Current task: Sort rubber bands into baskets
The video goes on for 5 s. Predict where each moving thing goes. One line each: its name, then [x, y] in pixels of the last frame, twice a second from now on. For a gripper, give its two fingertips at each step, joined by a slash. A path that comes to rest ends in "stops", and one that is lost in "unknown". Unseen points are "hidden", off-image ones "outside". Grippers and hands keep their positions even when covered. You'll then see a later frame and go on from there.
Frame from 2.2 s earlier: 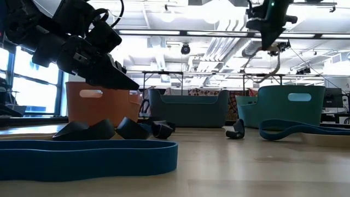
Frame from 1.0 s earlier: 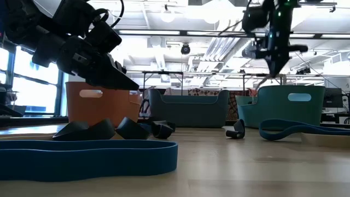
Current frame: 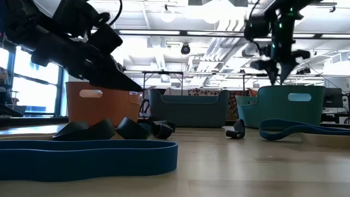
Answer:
blue rubber band: [140, 129] [140, 129] [140, 129] [140, 129] [140, 129] [143, 119] [143, 94] [141, 57] [116, 65] [118, 83] hidden
robot's left gripper: [140, 89]/[140, 89] [133, 106]/[133, 106] [137, 103]/[136, 104] [146, 112]/[141, 117] [144, 127]/[138, 132] [138, 126]/[138, 126] [134, 86]/[134, 86] [138, 43]/[138, 43] [122, 50]/[122, 50] [119, 73]/[119, 73] [115, 97]/[115, 97]
robot's right gripper: [274, 86]/[282, 84] [249, 72]/[250, 72] [240, 49]/[240, 49] [244, 36]/[244, 36] [243, 40]/[243, 40] stops

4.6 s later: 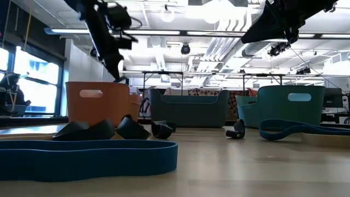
small black rubber band: [236, 130] [236, 130] [236, 130] [236, 130] [226, 118] [217, 107] [208, 95] [202, 92] [197, 89] [191, 85] hidden
robot's left gripper: [118, 79]/[118, 79] [117, 98]/[117, 98] [125, 97]/[126, 98] [143, 89]/[144, 90] [142, 67]/[141, 66] [137, 63]/[135, 60] [136, 49]/[132, 45] [132, 47]/[128, 42] stops
robot's right gripper: [243, 40]/[243, 40] [243, 41]/[243, 41] [240, 40]/[241, 40] [231, 64]/[234, 69] [231, 113]/[237, 116] [237, 128]/[240, 130] [207, 95]/[208, 95] [196, 72]/[197, 72] [202, 70]/[202, 70] [192, 83]/[192, 83] [198, 105]/[198, 105]

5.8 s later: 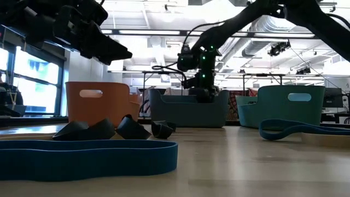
long black rubber band: [85, 131] [85, 131] [85, 131] [85, 131] [85, 131] [85, 131] [85, 131] [86, 130] [87, 129] [95, 125] [127, 108]
robot's left gripper: [131, 55]/[127, 51] [131, 56]/[127, 52] [127, 59]/[121, 56] [128, 59]/[122, 56] [126, 63]/[121, 60] [96, 74]/[84, 72] [87, 100]/[64, 102] [92, 121]/[69, 126] [98, 124]/[89, 127] [110, 119]/[110, 120] [150, 83]/[150, 83]
robot's right gripper: [203, 115]/[205, 114] [191, 101]/[191, 101] [171, 89]/[171, 89] [161, 88]/[161, 88] [176, 77]/[176, 77] [187, 73]/[187, 73] [187, 66]/[187, 66] [186, 65]/[186, 65] [186, 65]/[186, 65] [186, 65]/[186, 65] [190, 57]/[190, 57]

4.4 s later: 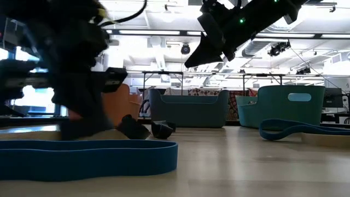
long black rubber band: [87, 128] [121, 112] [152, 94] [169, 75] [176, 77] [186, 94] hidden hidden hidden hidden hidden
small black rubber band: [162, 130] [161, 129] [160, 127] [145, 127] stops
robot's left gripper: [101, 123]/[100, 123] [144, 88]/[144, 88] [161, 71]/[161, 71] [173, 50]/[173, 50] [181, 56]/[181, 56] [185, 81]/[185, 81] [184, 92]/[184, 92] [189, 78]/[189, 76] [188, 65]/[187, 63] [174, 44]/[170, 39] [163, 36]/[155, 29]
robot's right gripper: [186, 65]/[186, 65] [189, 59]/[189, 59] [195, 52]/[195, 52] [195, 52]/[195, 52] [195, 52]/[195, 52] [197, 55]/[197, 55] [197, 56]/[197, 56] [205, 66]/[205, 66] [204, 75]/[204, 75] [229, 94]/[229, 94] [302, 104]/[301, 104]

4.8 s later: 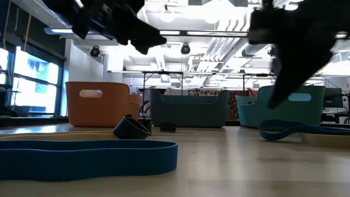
tan rubber band: hidden hidden hidden hidden [320, 112] [252, 73] [259, 78] hidden hidden hidden hidden
robot's left gripper: [165, 41]/[159, 35] [158, 19]/[147, 9] [152, 14]/[139, 3] [152, 15]/[138, 4] [152, 16]/[138, 4] [152, 16]/[138, 4] [152, 16]/[138, 4] [155, 23]/[144, 11] [159, 47]/[151, 39] [149, 77]/[142, 73] [138, 98]/[132, 103]
robot's right gripper: [268, 105]/[268, 105] [339, 98]/[337, 97] outside outside [303, 101]/[303, 101] [248, 52]/[248, 52] [256, 65]/[256, 65] [252, 95]/[252, 95] [263, 111]/[263, 111] [254, 99]/[261, 98] [242, 72]/[249, 73]

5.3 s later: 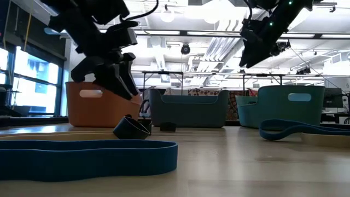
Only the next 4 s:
small black rubber band: [143, 127] [143, 127] [142, 125] [154, 115] [173, 102] [184, 98] [182, 102] hidden hidden
robot's left gripper: [137, 95]/[131, 99] [136, 113]/[128, 118] [135, 119]/[132, 121] [162, 89]/[162, 89] [179, 81]/[179, 81] [181, 99]/[181, 99] [179, 101]/[179, 101] [180, 97]/[180, 98] [192, 83]/[192, 83]
robot's right gripper: [240, 67]/[247, 68] [234, 60]/[241, 62] [235, 59]/[241, 60] [235, 59]/[241, 61] [235, 59]/[241, 61] [235, 59]/[241, 61] [235, 59]/[241, 61] [235, 59]/[241, 61] [228, 61]/[231, 61]

